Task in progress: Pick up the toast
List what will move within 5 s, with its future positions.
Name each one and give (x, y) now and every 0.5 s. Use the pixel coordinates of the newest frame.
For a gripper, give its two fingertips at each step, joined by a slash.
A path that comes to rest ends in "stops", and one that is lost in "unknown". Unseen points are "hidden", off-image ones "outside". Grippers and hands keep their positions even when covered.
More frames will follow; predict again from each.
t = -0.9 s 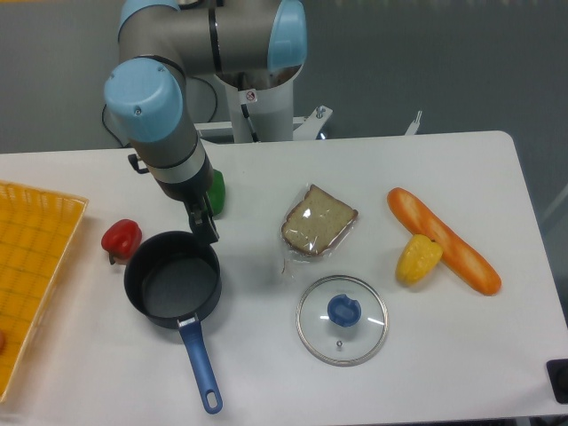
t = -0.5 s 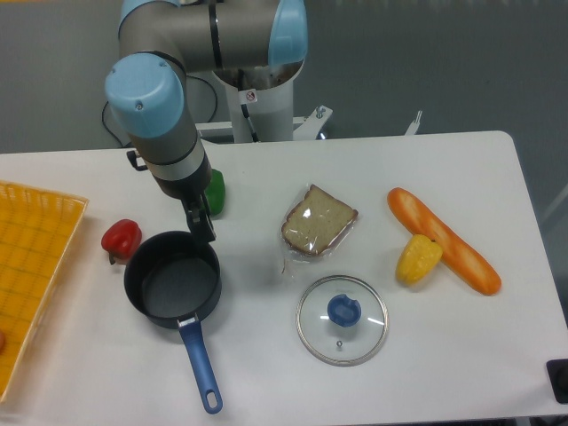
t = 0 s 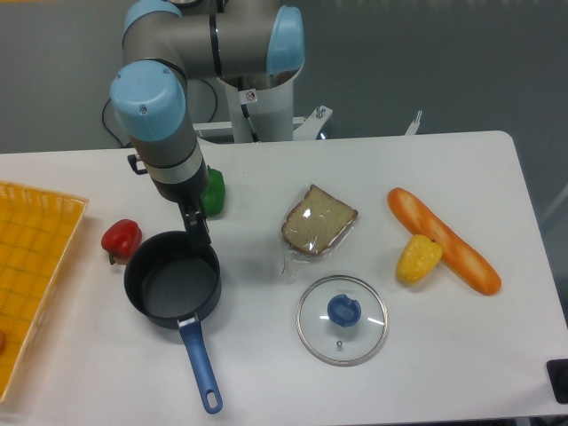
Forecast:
gripper: (205, 238)/(195, 193) (204, 242)/(188, 200) (217, 241)/(198, 199) (277, 247)/(244, 213) (302, 260)/(264, 232) (306, 271)/(267, 246) (307, 273)/(269, 248) (308, 273)/(272, 248) (302, 274)/(266, 248) stops

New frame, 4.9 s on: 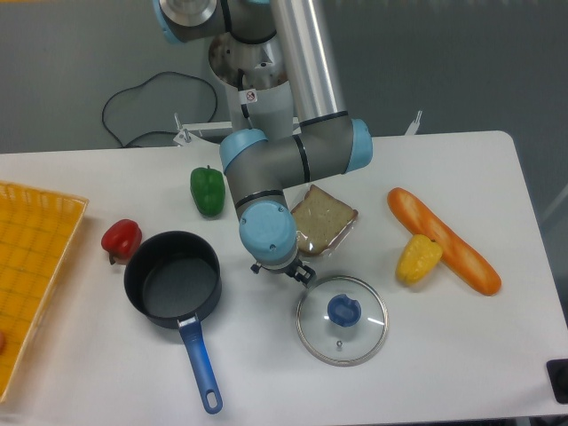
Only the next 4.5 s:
plastic-wrapped toast slice: (319, 222) (320, 220) (322, 218) (324, 216) (326, 216) (321, 225) (304, 238) (266, 240) (268, 233) (281, 227)
gripper: (301, 273)/(269, 249) (298, 272)/(274, 254) (292, 269)/(279, 259) (286, 264)/(286, 264) (283, 266)/(283, 266) (272, 248)/(272, 248) (253, 229)/(253, 229) (224, 216)/(224, 216) (227, 203)/(227, 203) (241, 196)/(241, 196)

